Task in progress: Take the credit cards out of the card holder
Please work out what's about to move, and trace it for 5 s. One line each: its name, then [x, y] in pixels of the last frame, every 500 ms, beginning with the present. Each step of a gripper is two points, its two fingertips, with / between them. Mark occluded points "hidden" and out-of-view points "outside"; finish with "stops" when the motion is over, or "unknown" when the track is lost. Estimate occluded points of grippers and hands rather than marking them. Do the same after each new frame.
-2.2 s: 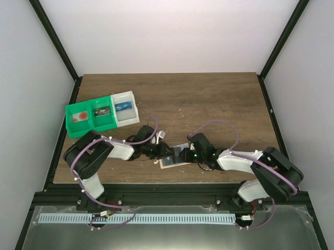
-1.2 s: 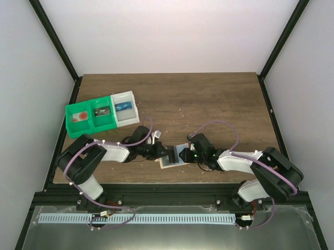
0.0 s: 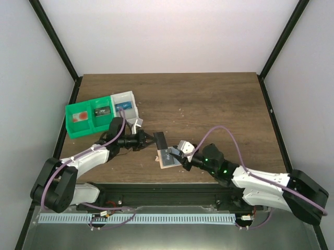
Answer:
black VIP card: [160, 141] [162, 139] [164, 137] [166, 132] [166, 124] [163, 124] [161, 125] [159, 125] [133, 114] [108, 104] [98, 108]
robot's left gripper: [157, 140]/[157, 140] [158, 140]/[158, 140] [158, 139]/[158, 139] [152, 130]/[157, 126] [150, 131]/[153, 128] [150, 128]/[151, 126] [152, 127]/[152, 127] [151, 126]/[151, 126] [140, 115]/[140, 115] [102, 105]/[102, 105] [91, 107]/[91, 107]
robot's right gripper: [170, 154]/[173, 147] [165, 152]/[168, 143] [166, 144]/[167, 144] [167, 136]/[168, 136] [173, 129]/[173, 129] [169, 129]/[169, 129] [168, 130]/[168, 130] [169, 133]/[173, 135] [173, 136]/[181, 137] [180, 136]/[188, 136] [182, 138]/[191, 137]

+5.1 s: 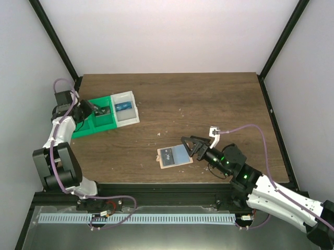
black VIP card: [97, 108] [100, 109] stops
robot's left gripper: [91, 107]/[91, 107] [95, 109]/[95, 109] [98, 107]/[98, 107] [101, 106]/[101, 106] [97, 107]/[99, 106] [90, 106]/[96, 100] [102, 105]/[111, 97] [135, 123]/[141, 121] [155, 144]/[159, 141] [158, 149]/[161, 146] [159, 150]/[162, 148]
robot's right gripper: [182, 138]/[191, 137] [182, 137]/[192, 136] [181, 138]/[191, 138] [184, 136]/[194, 137] [186, 135]/[196, 136] [183, 136]/[196, 138] [181, 140]/[198, 142] [180, 147]/[187, 147] [171, 152]/[175, 152] [170, 155]/[174, 155] [171, 155]/[174, 155]

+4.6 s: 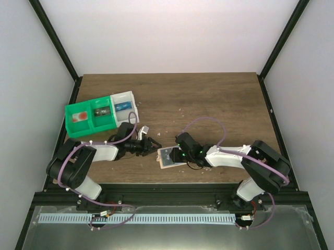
black VIP card: [167, 157] [167, 157] [166, 156] [163, 156] [163, 156] [164, 156] [166, 156] [170, 156] [172, 156] [174, 156] [177, 156]
robot's left gripper: [158, 149]/[161, 146] [159, 151]/[163, 148] [159, 152]/[163, 149] [159, 148]/[163, 146] [160, 148]/[164, 145] [161, 149]/[165, 147] [164, 150]/[167, 147] [170, 151]/[173, 149] [171, 151]/[174, 149] stops
robot's right gripper: [170, 155]/[174, 155] [171, 155]/[174, 155] [171, 155]/[172, 155] [169, 156]/[169, 156] [169, 156]/[169, 156] [169, 156]/[170, 156] [170, 155]/[172, 155] [171, 155]/[173, 155] [175, 153]/[177, 153] [183, 149]/[186, 149] [185, 146]/[188, 146]

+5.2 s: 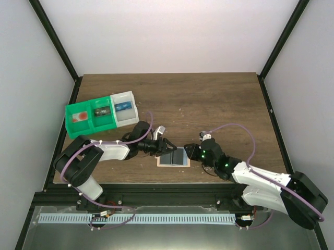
black VIP card: [178, 156] [178, 156] [178, 156] [177, 156] [177, 156] [176, 156] [175, 156] [175, 156] [173, 156] [170, 153] [167, 149]
robot's left gripper: [172, 151]/[176, 148] [170, 153]/[174, 151] [170, 154]/[173, 153] [171, 155]/[173, 154] [173, 154]/[173, 154] [172, 155]/[173, 155] [171, 155]/[171, 155] [170, 155]/[170, 155] [169, 154]/[169, 154] [166, 151]/[166, 151] [163, 146]/[163, 146]
robot's right gripper: [185, 146]/[188, 147] [182, 152]/[185, 153] stops

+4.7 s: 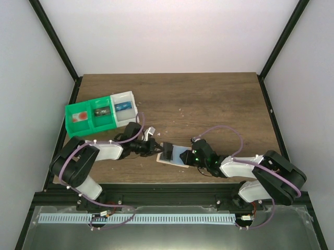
black VIP card: [168, 151] [167, 147] [169, 144] [170, 143] [170, 145] [169, 144] [168, 142] [172, 133] [175, 126] [173, 127] [171, 128]
robot's left gripper: [164, 150]/[164, 150] [163, 146]/[163, 146] [165, 142]/[165, 142] [166, 141]/[166, 141] [165, 144]/[165, 144] [165, 143]/[165, 143] [162, 141]/[164, 137] [157, 129]/[161, 127] [159, 130]/[161, 129] stops
robot's right gripper: [180, 155]/[183, 156] [181, 149]/[184, 149] [181, 145]/[186, 141] [172, 160]/[177, 150] [171, 156]/[175, 147] [171, 155]/[175, 148] [173, 147]/[173, 147] [178, 138]/[178, 138] [180, 131]/[180, 131] [177, 134]/[177, 134] [176, 135]/[176, 135]

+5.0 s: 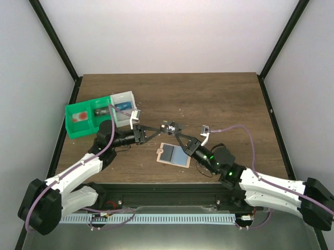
black VIP card: [171, 128] [167, 122] [145, 113] [115, 108] [99, 108] [99, 109] [101, 110] [102, 109] stops
robot's left gripper: [161, 131]/[161, 131] [159, 130]/[159, 130] [139, 114]/[139, 114] [106, 111]/[106, 111] [94, 107]/[94, 107] [96, 112]/[96, 112] [96, 107]/[96, 107] [97, 106]/[97, 106] [97, 107]/[99, 106] [93, 108]/[98, 104] [102, 103]/[110, 97]
robot's right gripper: [176, 135]/[176, 135] [181, 136]/[185, 140] [182, 141]/[192, 142] [190, 139]/[200, 139] [190, 139]/[200, 138] [188, 139]/[200, 138] [188, 139]/[200, 137] [187, 137]/[200, 134] [186, 135]/[199, 133] [187, 137]/[201, 135] [184, 137]/[201, 138]

